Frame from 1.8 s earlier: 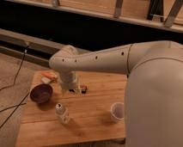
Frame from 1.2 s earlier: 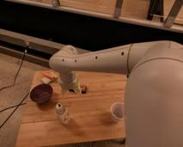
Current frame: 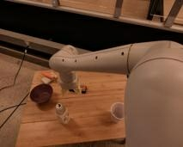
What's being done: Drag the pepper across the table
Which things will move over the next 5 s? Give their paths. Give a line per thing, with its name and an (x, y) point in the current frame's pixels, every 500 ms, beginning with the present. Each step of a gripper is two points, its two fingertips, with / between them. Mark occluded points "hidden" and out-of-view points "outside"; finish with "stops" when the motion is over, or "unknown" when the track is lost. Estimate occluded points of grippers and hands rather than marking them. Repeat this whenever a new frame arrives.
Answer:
robot's right gripper: (64, 97)/(81, 94) (64, 97)/(81, 94) (60, 97)/(75, 89) (50, 92)/(62, 82) (49, 84)/(61, 76) (52, 82)/(62, 75) (53, 84)/(63, 77) (51, 84)/(60, 77) (47, 85)/(56, 76) (49, 84)/(59, 76) (52, 82)/(59, 77)

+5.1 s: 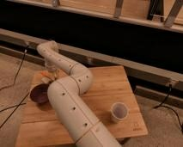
orange pepper: (48, 75) (48, 75) (46, 76) (45, 76) (48, 76) (50, 77) (52, 78) hidden hidden hidden hidden
robot's right gripper: (53, 81)/(58, 78) (55, 79)/(55, 79) (53, 78)/(54, 78) (53, 78)/(53, 77) (57, 80)/(58, 80) (58, 82)/(59, 81) (60, 82)/(61, 81) (62, 84)/(63, 84) (62, 85)/(63, 84) (61, 85)/(62, 84) (59, 85)/(59, 84)

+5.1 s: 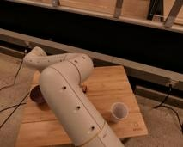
orange pepper: hidden hidden hidden hidden hidden hidden (36, 90) (35, 93) (35, 100) (36, 106) (41, 111)
robot's right gripper: (58, 85)/(59, 84) (55, 86)/(55, 86) (52, 87)/(52, 86) (50, 86)/(51, 85) (47, 84)/(47, 84) (43, 83)/(44, 82) (43, 86)/(44, 85) (43, 93)/(44, 92) (44, 98)/(45, 96) (46, 105)/(46, 104) (49, 108)/(50, 107)

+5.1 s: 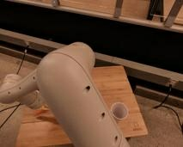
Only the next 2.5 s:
orange pepper: (42, 111) (40, 118) (38, 124) (41, 131) (47, 144) hidden
robot's right gripper: (50, 109)/(51, 108) (51, 115)/(51, 113) (48, 119)/(48, 118) (52, 127)/(52, 125) (58, 139)/(58, 137) (60, 142)/(60, 141)

